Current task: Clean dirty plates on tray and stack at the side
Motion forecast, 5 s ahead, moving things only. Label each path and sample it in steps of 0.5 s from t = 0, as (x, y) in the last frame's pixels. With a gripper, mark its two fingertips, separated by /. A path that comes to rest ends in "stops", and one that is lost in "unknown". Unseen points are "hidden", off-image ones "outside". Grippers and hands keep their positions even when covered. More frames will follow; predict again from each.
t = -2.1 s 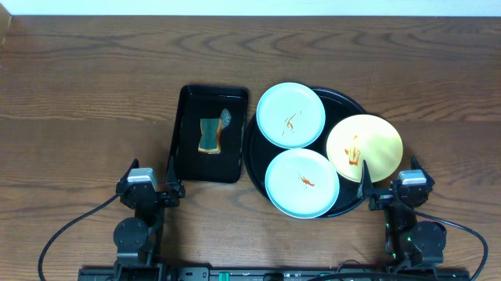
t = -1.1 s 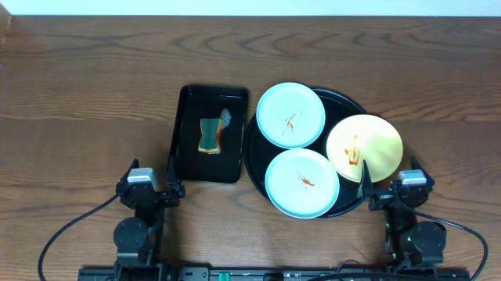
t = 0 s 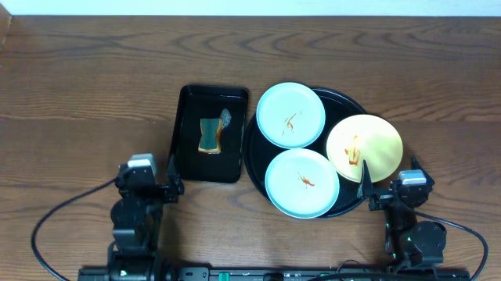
robot's left gripper: (138, 159)/(171, 156) (134, 151)/(168, 147) (139, 141)/(173, 137) (147, 151)/(180, 147) (151, 172)/(184, 167) (153, 150)/(184, 143) (181, 127)/(207, 127) (197, 134)/(221, 136) (200, 135)/(217, 136) (205, 137)/(214, 137) (208, 139)/(210, 139)

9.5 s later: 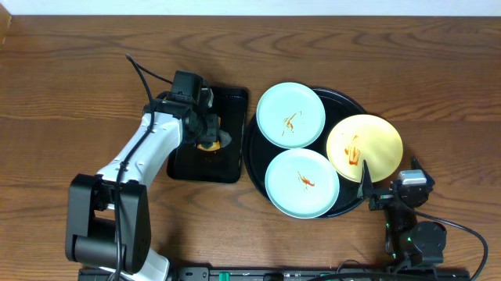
green and orange sponge: (209, 133) (208, 133) (207, 133) (207, 134) (212, 128) (236, 132) (270, 142) (305, 167) (315, 184) (311, 185) (295, 172)
robot's left gripper: (208, 134)/(209, 134) (207, 132)/(209, 132) (207, 133)/(208, 133) (206, 135)/(208, 135) (211, 126)/(212, 126) (231, 133)/(233, 133) (269, 140)/(271, 141) (305, 171)/(306, 171) (314, 183)/(315, 184) (314, 189)/(315, 190) (291, 178)/(292, 178)
robot's right gripper: (365, 161)/(410, 158) (371, 157)/(416, 156) (372, 144)/(416, 145) (358, 128)/(399, 126) (335, 172)/(359, 173) (324, 187)/(339, 190) (331, 196)/(334, 197) (334, 195)/(334, 195) stops

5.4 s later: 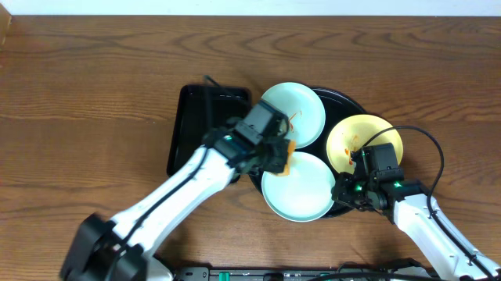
green and orange sponge: (282, 158) (222, 126) (210, 123) (208, 123) stops
light blue plate: (299, 187) (304, 180) (318, 185) (319, 169) (320, 154) (321, 137) (333, 122) (380, 123) (427, 134) (429, 134) (428, 130)
robot's left gripper: (277, 156)/(279, 156) (217, 126)/(218, 126) (207, 124)/(208, 124) (207, 124)/(208, 124) (203, 123)/(205, 123) stops
robot's right gripper: (333, 189)/(333, 189) (341, 177)/(341, 177) (355, 181)/(355, 181) (363, 158)/(363, 158) (352, 147)/(352, 147) (345, 121)/(345, 121) (354, 118)/(354, 118) (430, 112)/(430, 112) (485, 144)/(485, 144) (421, 140)/(429, 145) (426, 140)/(430, 142)

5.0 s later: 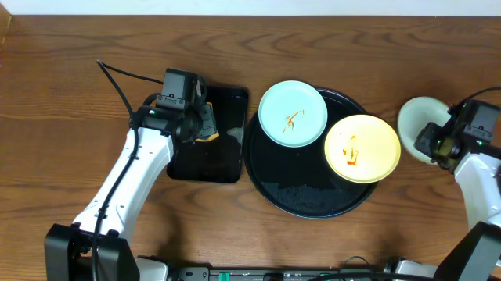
green and orange sponge: (205, 122) (205, 122) (205, 122) (205, 122) (205, 122) (209, 122) (260, 136) (316, 176) (300, 167) (302, 157) (315, 179)
yellow plate: (362, 148) (362, 148) (362, 148) (362, 148) (361, 150) (340, 154) (313, 174) (314, 170) stops
robot's left gripper: (202, 123)/(204, 123) (202, 123)/(204, 123) (202, 123)/(204, 123) (202, 123)/(204, 123) (202, 123)/(204, 123) (203, 123)/(204, 123) (258, 134)/(259, 134) (321, 181)/(323, 182) (294, 165)/(296, 165) (304, 162)/(306, 162) (315, 180)/(316, 181)
robot's right gripper: (426, 140)/(429, 142) (422, 151)/(424, 152) (410, 137)/(420, 143) (393, 150)/(405, 156) (394, 159)/(394, 159) (385, 152)/(385, 152) (346, 172)/(346, 172) (349, 171)/(349, 171) (349, 173)/(349, 173) stops

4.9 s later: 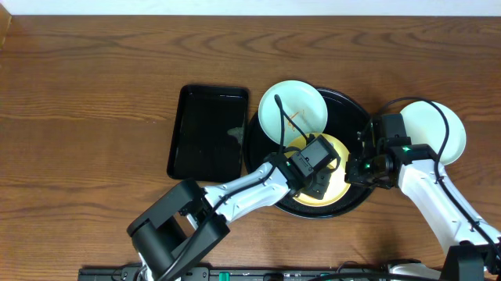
green and orange sponge: (317, 181) (301, 164) (291, 155) (291, 155) (291, 155) (291, 156) (292, 156) (289, 155) (261, 133) (236, 116) (217, 117)
yellow plate: (315, 169) (299, 151) (290, 140) (288, 139) (285, 138) (286, 139) (286, 140) (287, 140) (286, 140) (286, 146) (299, 152)
light blue plate: (293, 114) (311, 113) (322, 113) (321, 113) (319, 112) (318, 111) stops
robot's left gripper: (316, 181)/(318, 182) (289, 154)/(290, 154) (286, 152)/(287, 153) (286, 152)/(287, 153) (285, 153)/(287, 153) (285, 153)/(287, 154) (285, 154)/(287, 154) (282, 151)/(284, 152) (256, 131)/(257, 131) (233, 113)/(235, 113) (210, 117)/(211, 117)
robot's right gripper: (350, 175)/(350, 175) (350, 179)/(350, 179) (337, 151)/(342, 152) (322, 149)/(329, 150) (317, 149)/(324, 150) (314, 141)/(322, 141) (314, 145)/(316, 145) (318, 149)/(318, 149) (318, 150)/(318, 150) (317, 153)/(317, 153) (331, 156)/(331, 156)

